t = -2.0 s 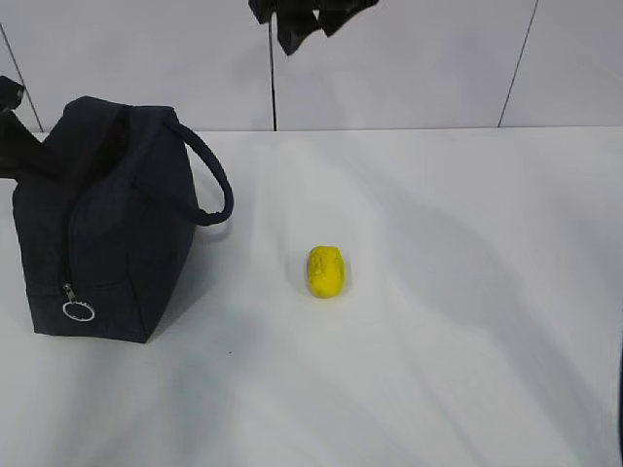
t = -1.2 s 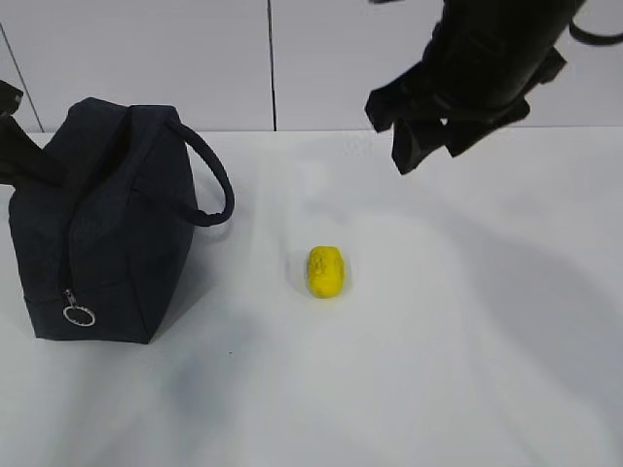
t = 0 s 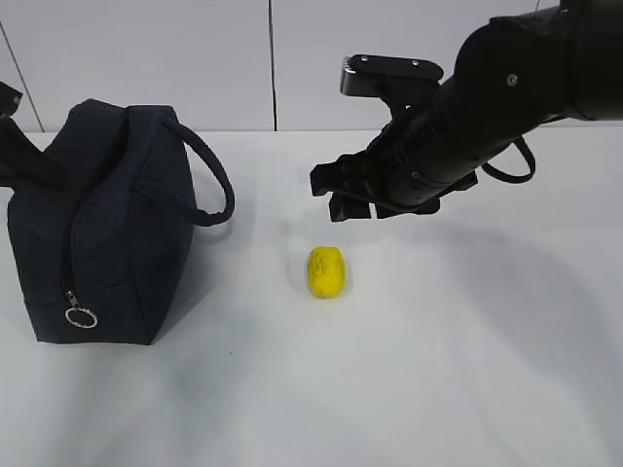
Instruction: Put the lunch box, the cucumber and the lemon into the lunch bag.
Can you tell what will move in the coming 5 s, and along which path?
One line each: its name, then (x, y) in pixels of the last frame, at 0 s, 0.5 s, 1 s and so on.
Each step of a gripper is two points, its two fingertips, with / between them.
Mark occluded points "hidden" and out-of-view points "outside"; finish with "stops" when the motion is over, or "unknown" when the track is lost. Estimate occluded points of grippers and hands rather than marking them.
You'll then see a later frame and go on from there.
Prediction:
yellow lemon: (326, 271) (326, 271) (326, 271) (326, 271) (326, 271) (326, 271) (326, 271) (326, 271) (326, 271) (323, 260) (309, 202)
robot's left gripper: (64, 185)/(64, 185) (64, 186)/(65, 186) (64, 188)/(65, 187) (64, 189)/(65, 189) (64, 190)/(65, 189) (64, 190)/(64, 190) (64, 190)/(65, 189) (76, 174)/(77, 174) (76, 175)/(77, 174) (76, 175)/(77, 174) (71, 180)/(72, 180)
robot's right gripper: (327, 217)/(366, 213) (313, 229)/(350, 228) (301, 236)/(338, 235) (302, 261)/(338, 260) (296, 263)/(331, 260) (301, 270)/(335, 266) (301, 269)/(335, 265) (300, 268)/(334, 264) (299, 274)/(333, 272) (302, 273)/(329, 271) (292, 215)/(320, 212)

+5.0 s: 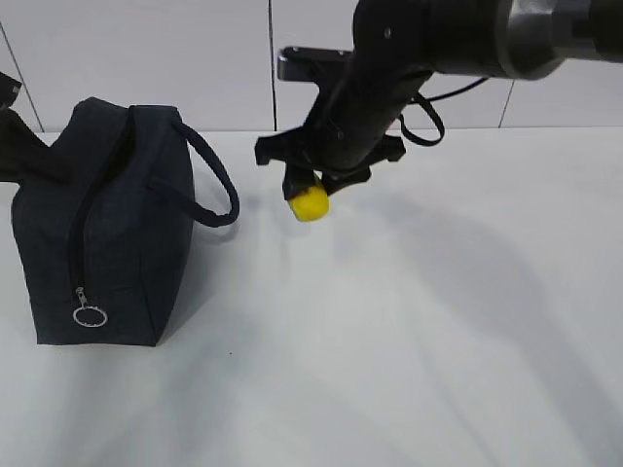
yellow lemon: (308, 197) (212, 132) (177, 167) (143, 202) (131, 212) (129, 212) (128, 212) (128, 212) (129, 212) (174, 213) (259, 212)
navy zippered lunch bag: (107, 221) (138, 209) (138, 211) (138, 212) (138, 213) (136, 213) (135, 213) (135, 213) (136, 213) (182, 212) (267, 211)
robot's left gripper: (71, 180)/(72, 180) (93, 139)/(93, 139) (105, 139)/(105, 138) (103, 143)/(104, 143) (101, 150)/(101, 150) (100, 153)/(100, 153) (99, 154)/(100, 153) (99, 154)/(100, 153) (99, 154)/(100, 154) (139, 157)/(140, 157) (226, 146)/(226, 145)
robot's right gripper: (287, 206)/(316, 203) (184, 123)/(216, 128) (149, 138)/(182, 152) (138, 163)/(186, 179) (162, 118)/(207, 139) (224, 155)/(265, 165) (205, 169)/(244, 184) (201, 173)/(225, 183) (213, 178)/(226, 183) (258, 198)/(259, 198) (346, 143)/(347, 142)

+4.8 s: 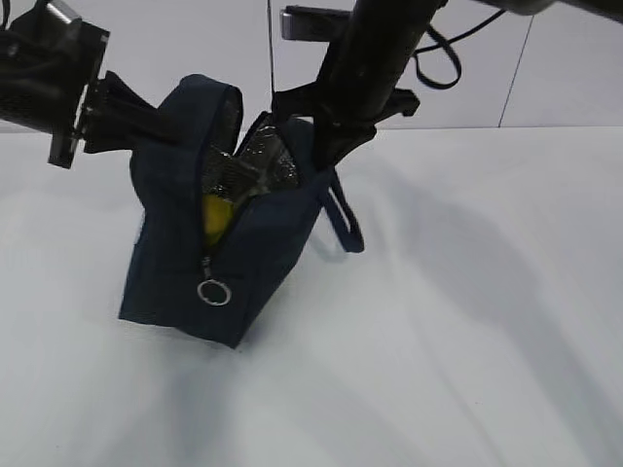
yellow lemon: (215, 215) (307, 209) (325, 211) hidden hidden hidden hidden hidden hidden hidden hidden
navy zippered lunch bag: (226, 210) (312, 212) (331, 215) (336, 216) stops
robot's left gripper: (178, 140)/(179, 140) (278, 170)/(278, 170) (299, 177)/(299, 177) (301, 177)/(301, 177) (302, 183)/(311, 163) (290, 145)/(296, 121) (243, 107)/(252, 83) (170, 83)/(186, 70) (102, 41)/(126, 37) (111, 32)/(134, 28) (101, 148)/(123, 152)
robot's right gripper: (309, 171)/(310, 171) (368, 133)/(369, 132) (379, 139)/(380, 139) (351, 150)/(384, 140) (350, 114)/(394, 102) (384, 13)/outside outside outside (553, 69)/(613, 46) (549, 129)/(607, 102) (518, 181)/(561, 156)

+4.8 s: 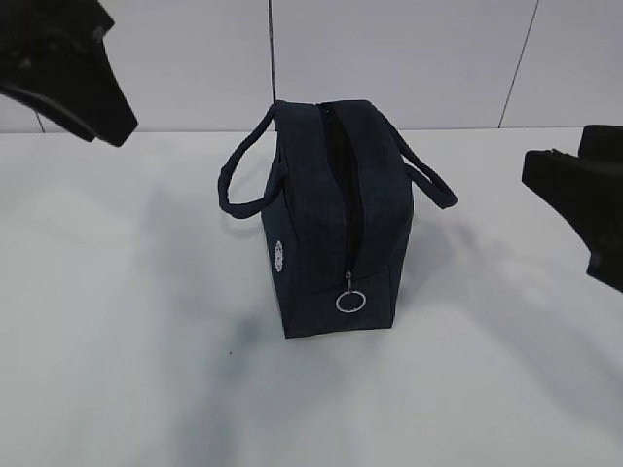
robot's left gripper: (106, 123)/(129, 127) (91, 155)/(114, 161) (87, 154)/(110, 160) (82, 153)/(105, 159) (82, 153)/(105, 159) (82, 153)/(105, 159) (82, 153)/(105, 159) (84, 154)/(107, 160) stops
robot's right gripper: (521, 173)/(571, 147) (479, 236)/(517, 214) (406, 268)/(437, 249) (378, 308)/(405, 288) (373, 341)/(399, 320) (350, 322)/(375, 301) (334, 326)/(358, 305) (328, 329)/(351, 308) (319, 320)/(342, 299) (308, 301)/(330, 280) (292, 326)/(312, 301)

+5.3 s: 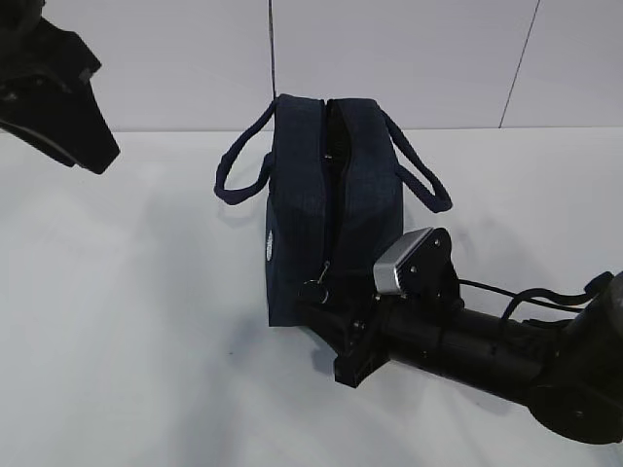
robot's right gripper: (294, 321)/(315, 298) (298, 312)/(320, 294) (289, 326)/(311, 306) (296, 312)/(317, 298) (312, 293)/(326, 286) (302, 307)/(315, 297) (295, 302)/(309, 291) (297, 309)/(310, 299) (291, 294)/(304, 284) (290, 294)/(304, 283) (292, 307)/(306, 297)

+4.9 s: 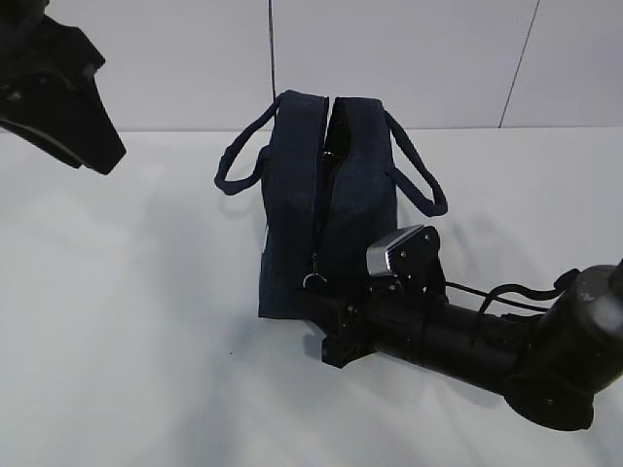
navy zippered lunch bag: (328, 207) (328, 207) (328, 207) (328, 207) (330, 205) (333, 204) (337, 203) (338, 203) (339, 202) stops
robot's left gripper: (93, 156)/(116, 161) (97, 151)/(120, 156) (94, 152)/(121, 157) (90, 174)/(119, 181) (104, 241)/(131, 251) (175, 265)/(198, 280) (211, 270)/(232, 285) (261, 280)/(281, 296) (283, 248)/(304, 263) (295, 231)/(317, 243) (318, 232)/(328, 238)
robot's right gripper: (292, 305)/(305, 295) (292, 303)/(305, 294) (302, 294)/(302, 293) (310, 288)/(310, 287) (317, 276)/(318, 276) (328, 259)/(328, 259) (343, 220)/(343, 220) (348, 170)/(348, 169) (347, 140)/(348, 139) stops

